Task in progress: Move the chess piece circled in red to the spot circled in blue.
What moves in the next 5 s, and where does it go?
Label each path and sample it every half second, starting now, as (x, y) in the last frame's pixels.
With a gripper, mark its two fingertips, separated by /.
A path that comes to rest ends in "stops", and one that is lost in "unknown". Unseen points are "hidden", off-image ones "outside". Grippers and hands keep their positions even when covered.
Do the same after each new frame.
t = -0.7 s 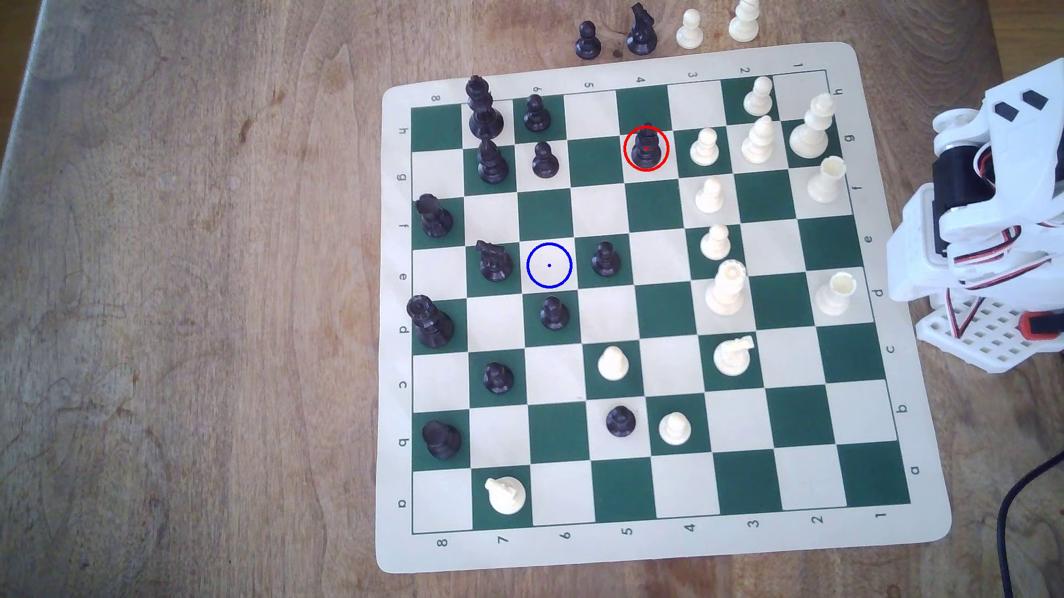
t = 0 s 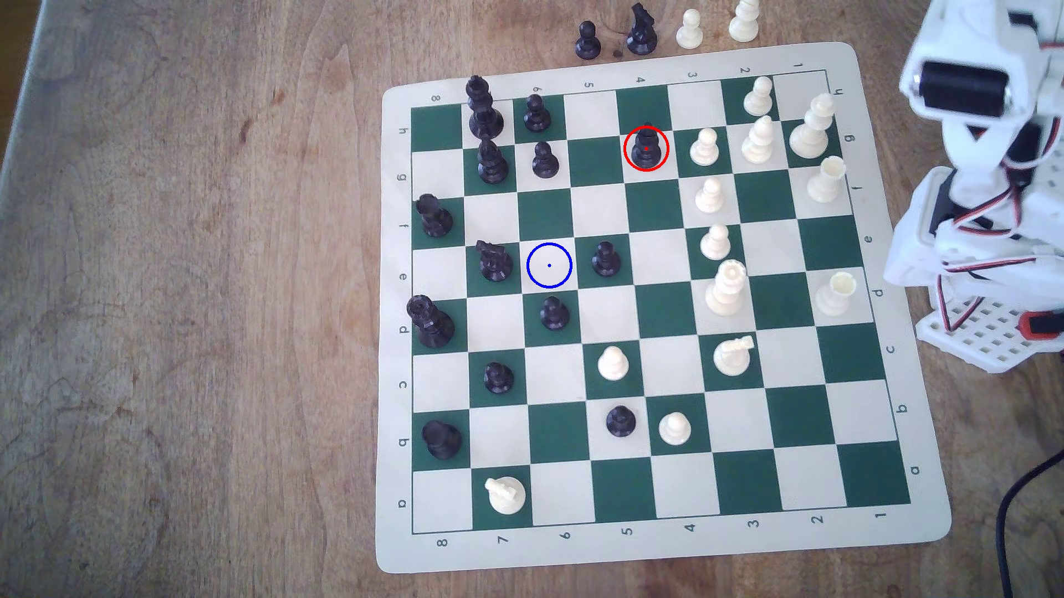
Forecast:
gripper: outside outside (721, 85)/(730, 71) (673, 113)/(690, 88) (650, 132)/(669, 100) (657, 149)/(673, 120) (640, 140)/(656, 113) (632, 139)/(648, 112) (630, 144)/(642, 122) (629, 145)/(635, 135) (634, 143)/(639, 134)

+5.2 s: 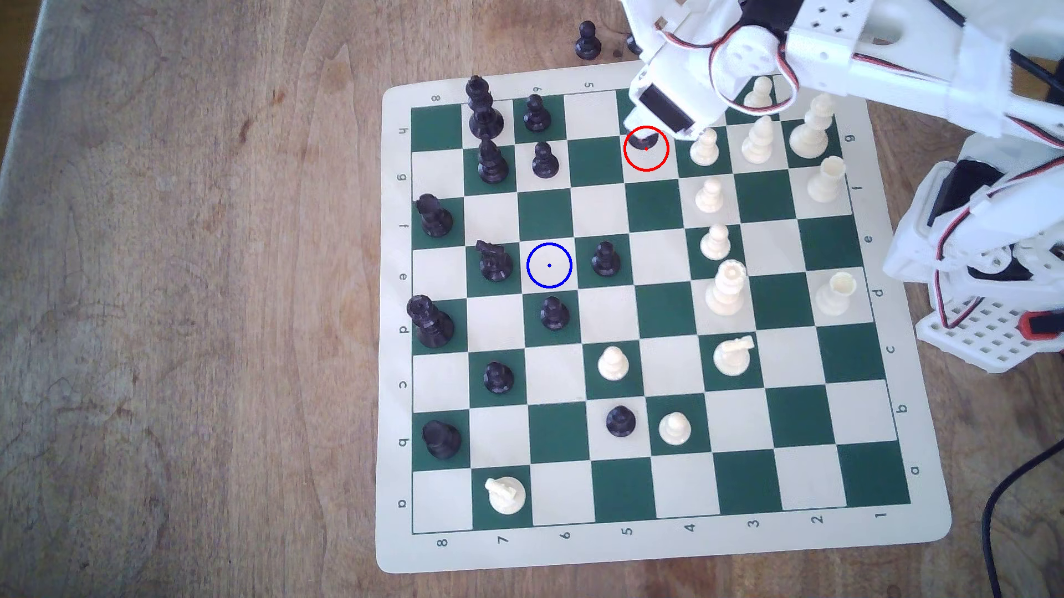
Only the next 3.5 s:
black bishop: (642, 131) (598, 189) (547, 244) (548, 257) stops
gripper: (629, 126)/(633, 117) (593, 190)/(596, 179) (542, 254)/(543, 243) (546, 270)/(547, 259) (531, 268)/(532, 258) (533, 267)/(534, 257) (544, 253)/(550, 222) (575, 243)/(580, 200)

